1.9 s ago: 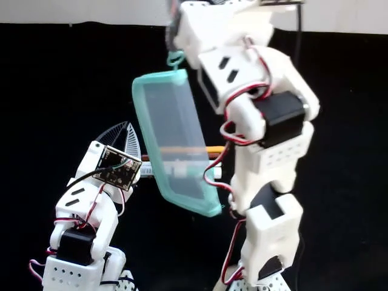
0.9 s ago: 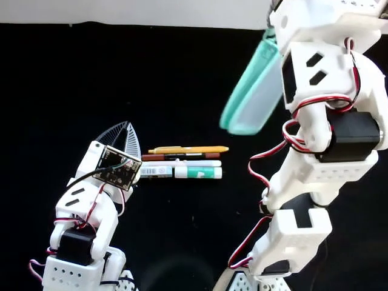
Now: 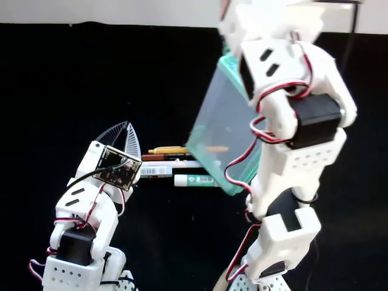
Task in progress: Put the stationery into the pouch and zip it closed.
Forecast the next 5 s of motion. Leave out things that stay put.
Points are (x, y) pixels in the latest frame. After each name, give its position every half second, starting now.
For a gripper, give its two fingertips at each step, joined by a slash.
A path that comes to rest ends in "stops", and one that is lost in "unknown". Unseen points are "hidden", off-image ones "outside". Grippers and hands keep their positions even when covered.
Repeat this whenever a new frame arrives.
translucent teal zipper pouch: (230, 126) (214, 129) (212, 130) (210, 132) (208, 134) (206, 138) (206, 142) stops
left gripper: (127, 121)/(130, 122) (119, 120)/(122, 121) (117, 118)/(121, 119) (113, 120)/(123, 122) (110, 121)/(126, 124) (112, 114)/(133, 117) (126, 97)/(147, 99) (144, 91)/(165, 94) (155, 82)/(172, 84) (166, 77)/(181, 79) (180, 88)/(193, 90)
right gripper: outside outside outside outside outside (192, 1)/(200, 1) (186, 2)/(193, 3) (184, 3)/(191, 4) (183, 3)/(190, 5) (184, 3)/(192, 4) (192, 1)/(200, 3)

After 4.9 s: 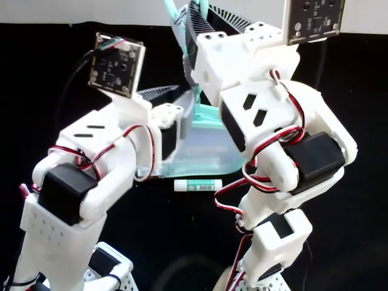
translucent teal zipper pouch: (206, 143) (207, 143) (207, 143) (207, 138) (199, 128) (184, 120) (175, 118) (172, 116) stops
left gripper: (179, 86)/(193, 89) (182, 93)/(193, 96) (186, 101)/(193, 103) (182, 98)/(187, 99) (159, 82)/(164, 84) (129, 74)/(134, 75) (118, 71)/(122, 72) (114, 70)/(119, 72) stops
right gripper: (192, 1)/(199, 2) (196, 2)/(203, 4) (200, 4)/(207, 5) (216, 7)/(223, 9) (248, 11)/(255, 12) (275, 10)/(281, 9) (295, 9)/(302, 8) (308, 12)/(315, 10) (324, 15)/(330, 13) (340, 16)/(346, 15) (325, 30)/(332, 29)

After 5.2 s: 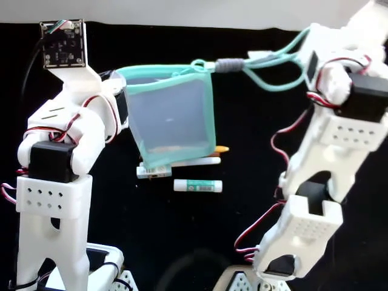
translucent teal zipper pouch: (169, 113) (157, 106) (145, 99) (138, 96) (123, 102) (96, 112) stops
left gripper: (110, 70)/(115, 72) (111, 59)/(116, 60) (112, 47)/(118, 48) (110, 44)/(115, 44) (86, 56)/(92, 56) (45, 75)/(50, 75) stops
right gripper: (315, 39)/(322, 38) (301, 50)/(313, 50) (286, 61)/(304, 61) (277, 68)/(298, 68) (268, 70)/(289, 70) (236, 91)/(256, 84) (215, 127)/(227, 115) (216, 169)/(227, 153) (210, 179)/(217, 161) (203, 188)/(207, 170) (197, 196)/(198, 176)

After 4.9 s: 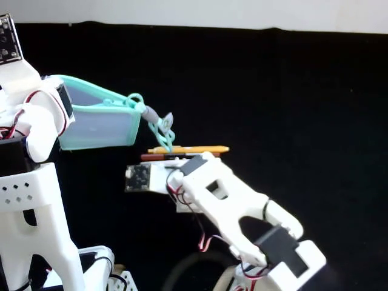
green and white glue stick: hidden hidden hidden hidden (172, 127) (155, 100) (127, 76) (98, 66) (80, 63) (79, 74) (80, 105)
left gripper: (44, 75)/(50, 76) (44, 75)/(50, 76) (44, 75)/(50, 76) (45, 76)/(50, 76) (43, 77)/(49, 78) (43, 79)/(49, 80) (44, 79)/(49, 80) (44, 79)/(49, 80) (44, 79)/(49, 79) (40, 78)/(46, 79) (34, 79)/(40, 80)
right gripper: (198, 196)/(199, 176) (194, 193)/(196, 176) (191, 186)/(195, 175) (189, 175)/(197, 165) (171, 143)/(184, 135) (140, 95)/(160, 88) (109, 68)/(132, 62) (80, 57)/(102, 52) (61, 54)/(84, 49) (61, 66)/(83, 61) (67, 77)/(92, 70)

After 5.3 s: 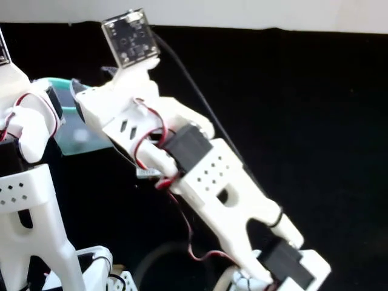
green and white glue stick: (79, 138) (83, 141) (85, 142) stops
white pen: hidden (180, 162) hidden (180, 162) (180, 162) hidden hidden hidden hidden (178, 181) (178, 181)
right gripper: (73, 79)/(102, 68) (113, 102)/(140, 87) (140, 147)/(158, 126) (146, 187)/(156, 164) (145, 190)/(152, 168) (146, 185)/(152, 166) (148, 180)/(153, 166) (148, 178)/(153, 167) (152, 164)/(159, 155) (154, 154)/(163, 145) (123, 120)/(135, 112)

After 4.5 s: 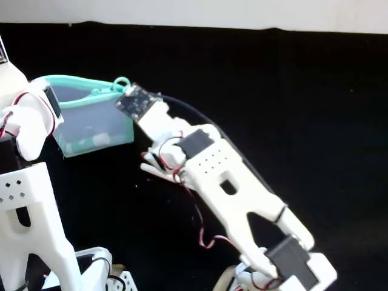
eraser with barcode sleeve: hidden hidden hidden (76, 62) (51, 56) (56, 63) (60, 76) hidden hidden hidden (76, 136)
right gripper: (154, 154)/(163, 145) (123, 120)/(135, 112) (91, 87)/(106, 78) (60, 58)/(77, 49) (35, 53)/(52, 44) (40, 60)/(57, 51) (46, 72)/(64, 64) (50, 71)/(75, 60) (63, 78)/(89, 65) (79, 87)/(103, 72) (105, 84)/(125, 68)

